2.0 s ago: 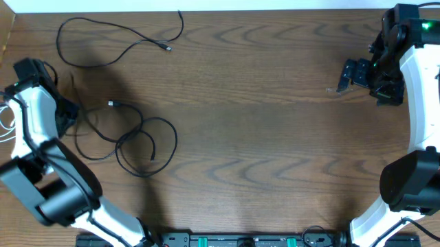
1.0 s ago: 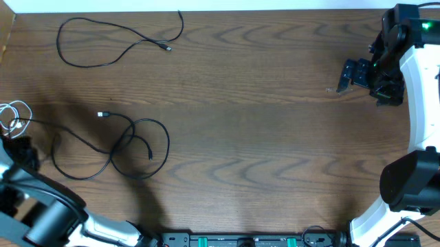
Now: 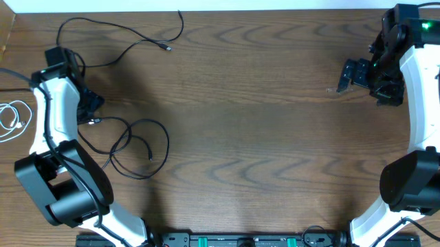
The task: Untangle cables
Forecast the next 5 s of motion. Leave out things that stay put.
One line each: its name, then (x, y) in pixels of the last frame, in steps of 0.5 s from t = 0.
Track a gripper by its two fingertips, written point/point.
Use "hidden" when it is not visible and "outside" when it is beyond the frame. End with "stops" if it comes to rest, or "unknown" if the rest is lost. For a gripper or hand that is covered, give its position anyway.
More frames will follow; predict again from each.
robot's left gripper: (64, 128)/(89, 105) (124, 108)/(153, 96) (140, 104)/(167, 93) (166, 128)/(198, 125) (157, 154)/(193, 160) (109, 204)/(152, 202) (106, 207)/(150, 205) (107, 204)/(150, 201) (121, 182)/(158, 178) (126, 159)/(162, 156) (132, 143)/(168, 145)

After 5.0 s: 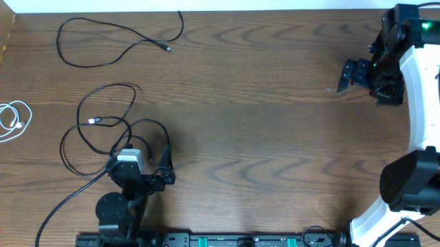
robot's left gripper: (132, 143)/(168, 146) (129, 138)/(164, 139) (122, 139)/(157, 137) stops
robot's right gripper: (340, 88)/(376, 100) (340, 88)/(376, 100) (340, 88)/(376, 100) (340, 88)/(376, 100) (340, 88)/(376, 100) (340, 88)/(376, 100) (340, 88)/(376, 100) (340, 88)/(376, 100) (340, 88)/(376, 100) (353, 82)/(393, 95) (350, 74)/(394, 81)

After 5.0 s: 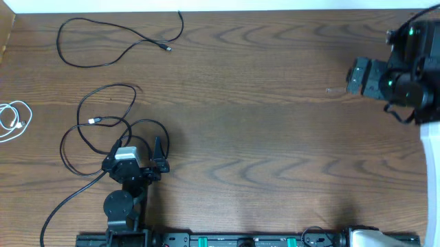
robot's right gripper: (350, 74)/(393, 81) (346, 102)/(389, 109) (338, 121)/(377, 125) (333, 128)/(371, 128) (328, 134)/(366, 131) (323, 139)/(362, 135) (332, 137)/(371, 137) stops

